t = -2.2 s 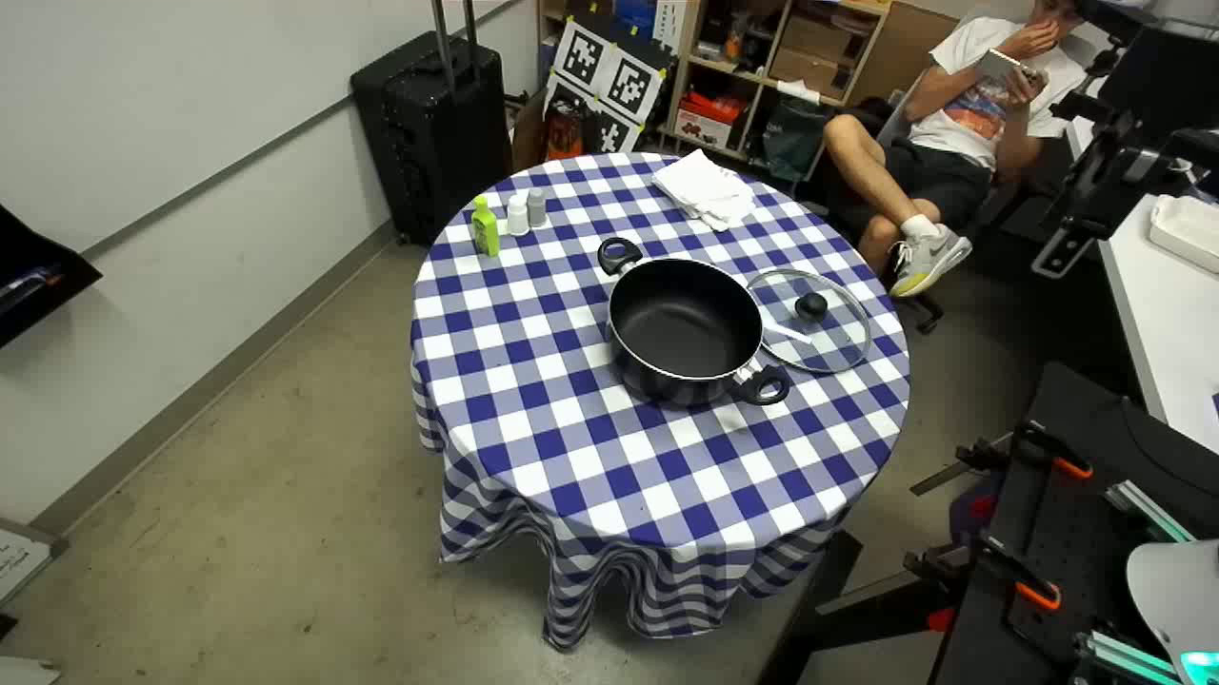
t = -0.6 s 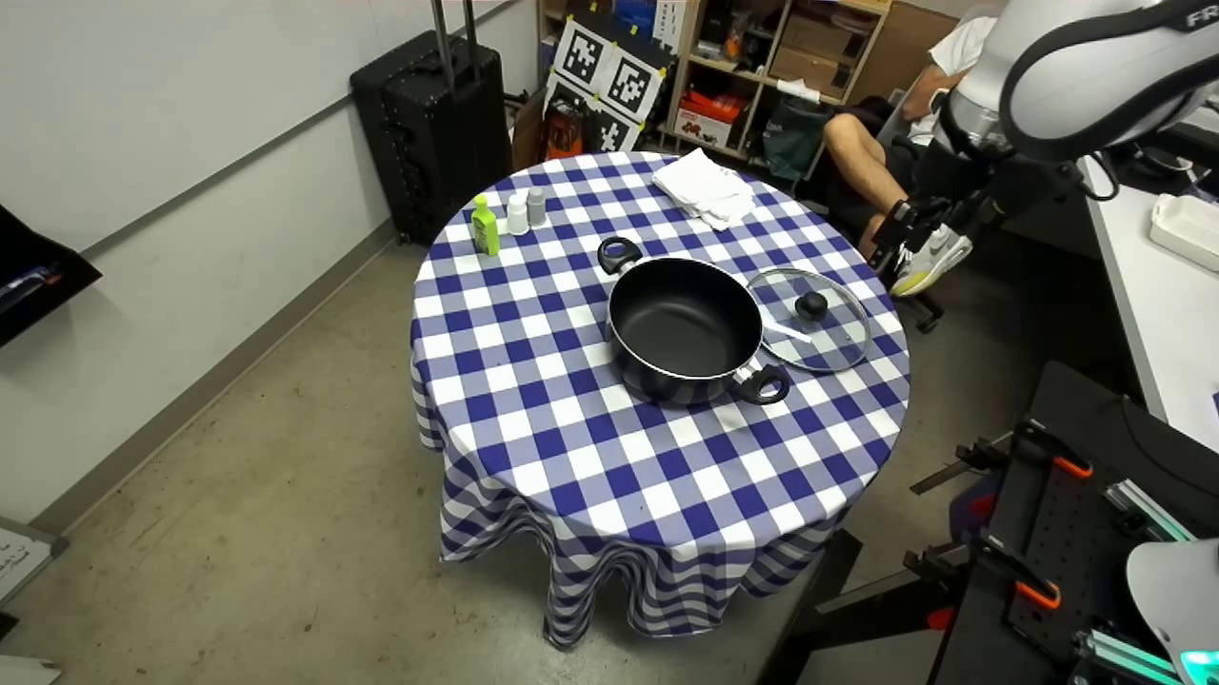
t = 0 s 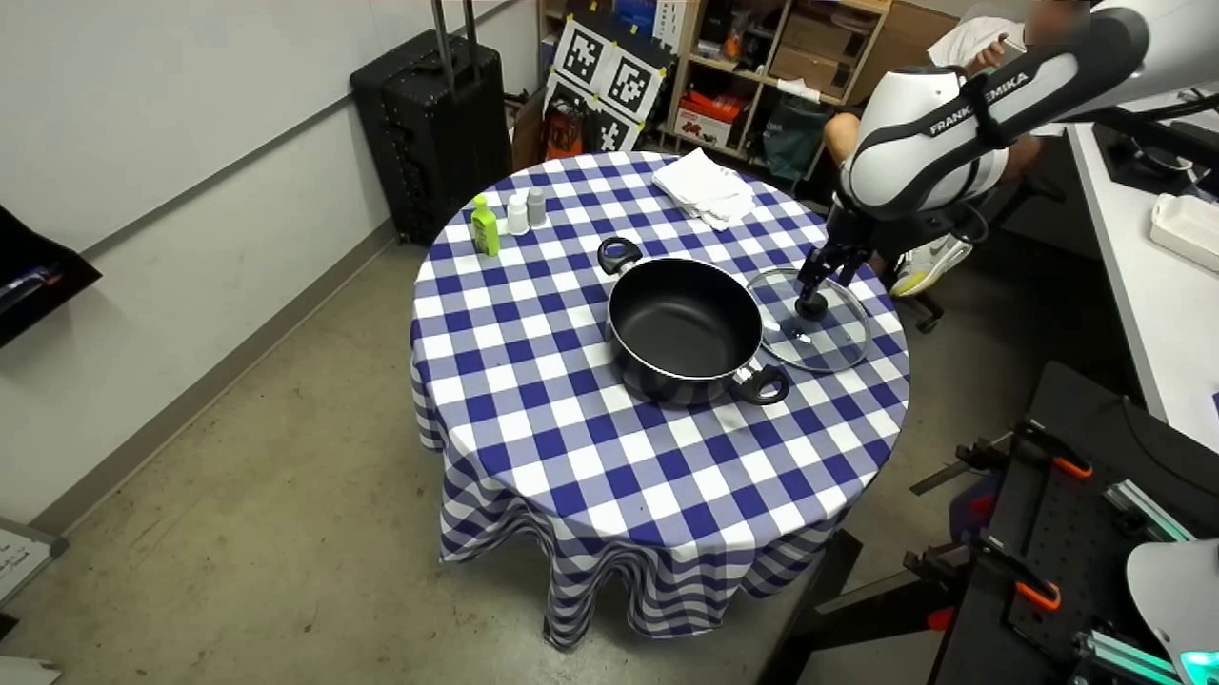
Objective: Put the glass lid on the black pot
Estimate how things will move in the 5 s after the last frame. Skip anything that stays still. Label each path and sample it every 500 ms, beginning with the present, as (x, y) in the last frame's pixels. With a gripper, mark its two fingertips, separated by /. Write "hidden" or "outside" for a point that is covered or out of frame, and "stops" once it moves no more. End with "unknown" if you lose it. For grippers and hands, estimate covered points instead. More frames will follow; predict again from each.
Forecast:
glass lid with black knob: (810, 320) (810, 320) (810, 320) (809, 320) (813, 323) (847, 313) (887, 268) (874, 215) (818, 205) (767, 225) (714, 273)
gripper: (840, 284)/(806, 300) (826, 291)/(792, 305) (825, 302)/(792, 315) (822, 304)/(799, 313) (821, 302)/(803, 310) (861, 306)/(840, 311) (920, 249)/(893, 256) (893, 180)/(867, 195) (837, 167)/(813, 185) (783, 189)/(765, 208) (727, 242)/(715, 262)

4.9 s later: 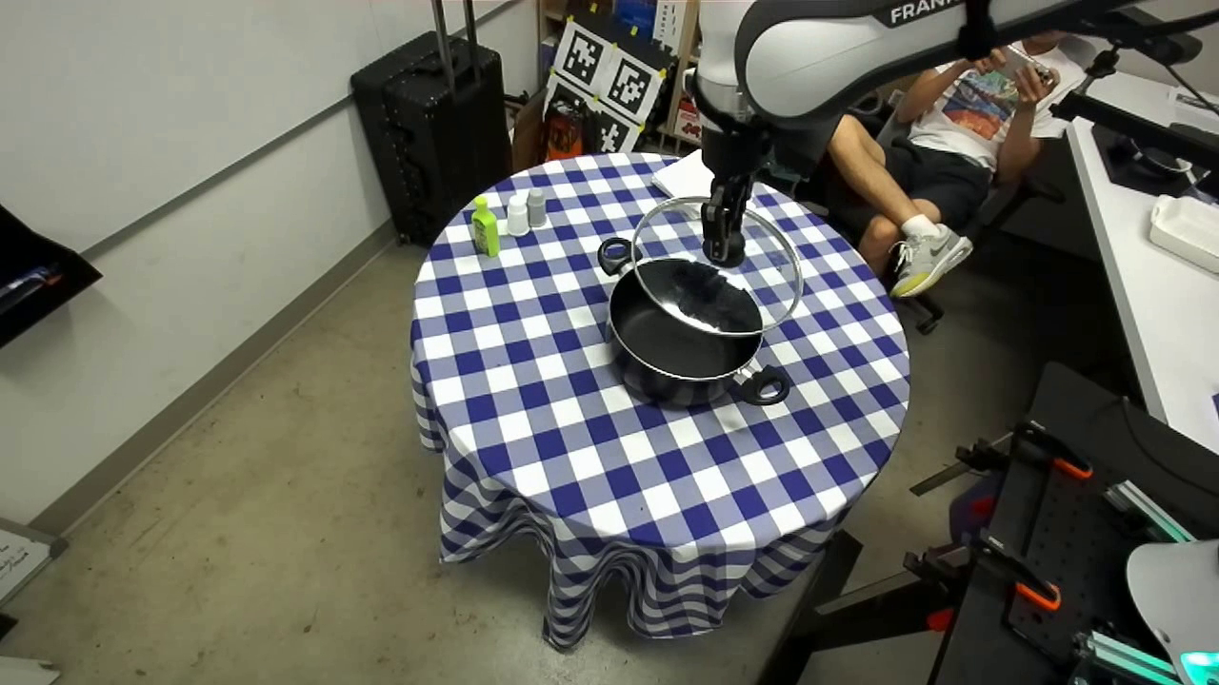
glass lid with black knob: (716, 266) (698, 313) (687, 301) (686, 299) (686, 300) (686, 301) (681, 310) (684, 312) stops
gripper: (732, 233)/(720, 253) (711, 283)/(702, 304) (699, 270)/(690, 290) (697, 271)/(687, 289) (699, 271)/(689, 288) (699, 273)/(688, 289) (692, 283)/(681, 298) (698, 284)/(687, 299) stops

